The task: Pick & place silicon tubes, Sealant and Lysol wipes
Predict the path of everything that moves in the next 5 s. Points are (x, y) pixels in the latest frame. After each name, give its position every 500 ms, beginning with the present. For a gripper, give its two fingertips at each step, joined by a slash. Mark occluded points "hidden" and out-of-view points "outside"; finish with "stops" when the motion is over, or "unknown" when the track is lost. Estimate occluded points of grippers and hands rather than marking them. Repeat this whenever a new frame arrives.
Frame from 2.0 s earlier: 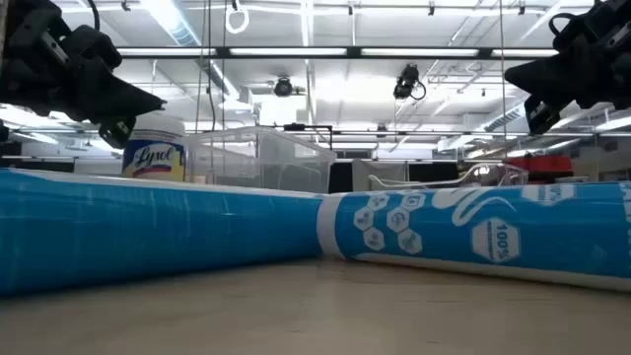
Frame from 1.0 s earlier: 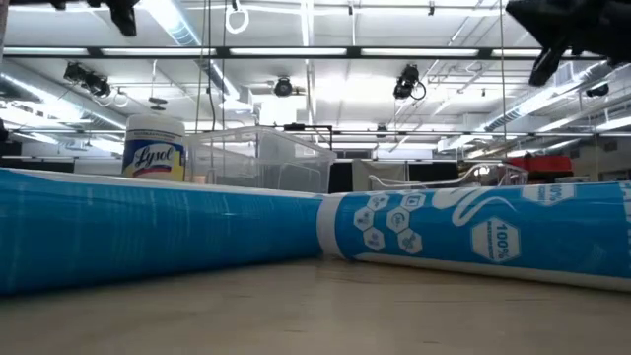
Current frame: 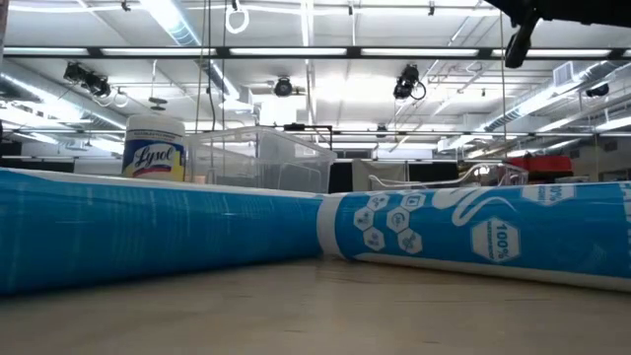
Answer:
orange and white sealant tube: hidden hidden hidden hidden hidden hidden hidden hidden (196, 15) (226, 25) (268, 68)
robot's right gripper: outside outside/(445, 4) outside outside outside outside outside/(424, 1) outside/(424, 3) stops

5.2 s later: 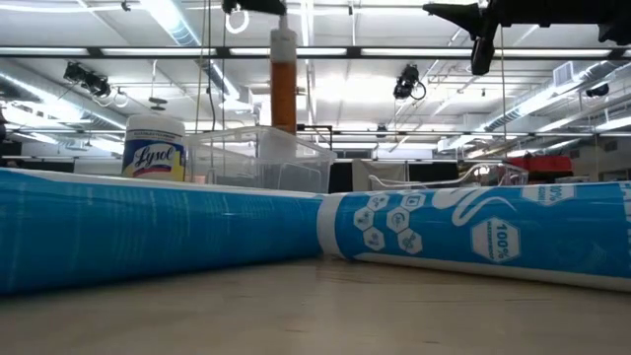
orange and white sealant tube: (283, 92) (287, 130) (289, 150) (280, 167) (278, 167) (277, 167) (276, 167) stops
robot's left gripper: (283, 12)/(283, 12) (291, 56)/(292, 56) (290, 79)/(291, 79) (285, 96)/(286, 96) (283, 98)/(283, 98) (280, 100)/(281, 100) (274, 108)/(279, 108) (273, 109)/(280, 109) (270, 107)/(278, 106) (256, 99)/(264, 98) (228, 17)/(232, 1)
robot's right gripper: outside/(423, 8) outside/(423, 9) outside/(423, 12) outside/(423, 12) outside/(423, 12) outside/(423, 12) outside/(423, 13) outside/(423, 11) outside/(424, 6) outside/(424, 6) outside

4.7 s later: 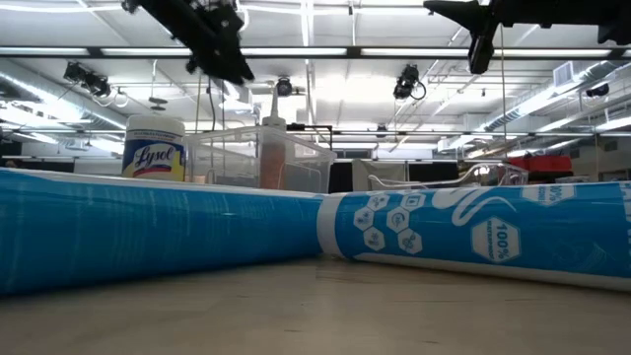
robot's left gripper: (242, 80)/(251, 76) outside (170, 13)/outside (175, 87)/(164, 64) (173, 122)/(176, 104) (177, 174)/(184, 165) (171, 208)/(173, 214) (193, 223)/(197, 229) (189, 230)/(191, 233) (179, 237)/(179, 238) (170, 202)/(169, 201)
robot's right gripper: outside/(424, 5) outside outside outside outside outside/(417, 9) stops

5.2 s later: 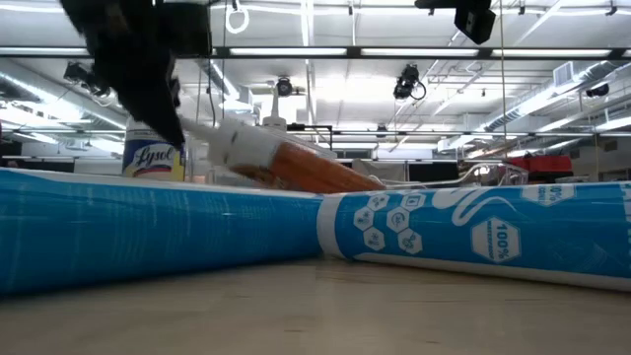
orange and white sealant tube: (308, 173) (292, 135) hidden hidden hidden hidden hidden hidden (383, 188) (383, 194) (383, 202)
robot's left gripper: (180, 141)/(179, 139) (205, 62)/(204, 61) (215, 47)/(215, 46) (211, 78)/(211, 77) (214, 117)/(220, 107) (218, 116)/(225, 104) (218, 115)/(226, 103) (219, 114)/(227, 101) (234, 94)/(241, 80) (262, 45)/(267, 28) (260, 50)/(266, 34)
robot's right gripper: outside/(418, 6) outside/(418, 6) outside/(420, 5) outside/(419, 5) (422, 30)/(416, 50) (461, 173)/(430, 181) (463, 245)/(433, 240) (448, 240)/(433, 239) (455, 216)/(441, 218) (450, 185)/(438, 190) (448, 223)/(435, 224)

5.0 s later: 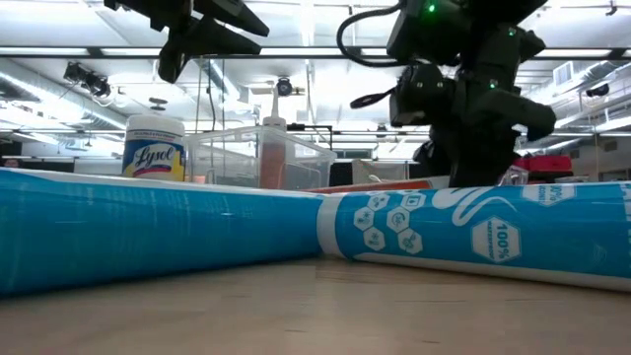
orange and white sealant tube: (383, 202) (357, 208) (354, 203) (343, 191) hidden hidden hidden hidden hidden hidden (340, 148)
robot's left gripper: (260, 50)/(266, 34) (258, 55)/(264, 39) (257, 55)/(264, 38) (245, 41)/(250, 27) (244, 47)/(249, 34) (244, 48)/(249, 36) (245, 52)/(250, 40) (245, 52)/(250, 40) (244, 52)/(250, 41) (244, 53)/(249, 41) (243, 38)/(248, 25)
robot's right gripper: (448, 223)/(435, 224) (428, 223)/(418, 230) (428, 222)/(421, 229) (413, 190)/(407, 201) (413, 192)/(405, 202) (387, 170)/(382, 183) (325, 156)/(325, 173) (301, 176)/(306, 191) (308, 233)/(314, 237) (326, 229)/(328, 231) (351, 162)/(349, 169)

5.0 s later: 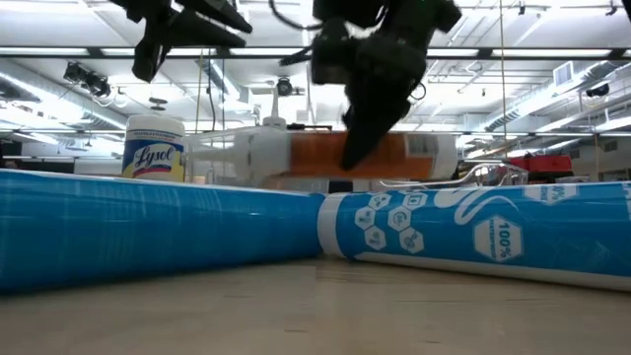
orange and white sealant tube: (337, 155) (374, 53) hidden hidden hidden hidden hidden hidden (338, 4) (294, 17) (267, 45)
robot's left gripper: (244, 42)/(249, 30) outside outside outside outside outside outside outside outside outside (277, 21)/(289, 9)
robot's right gripper: (346, 166)/(345, 174) (373, 61)/(378, 73) outside outside outside outside outside outside outside outside (421, 9)/(427, 27)

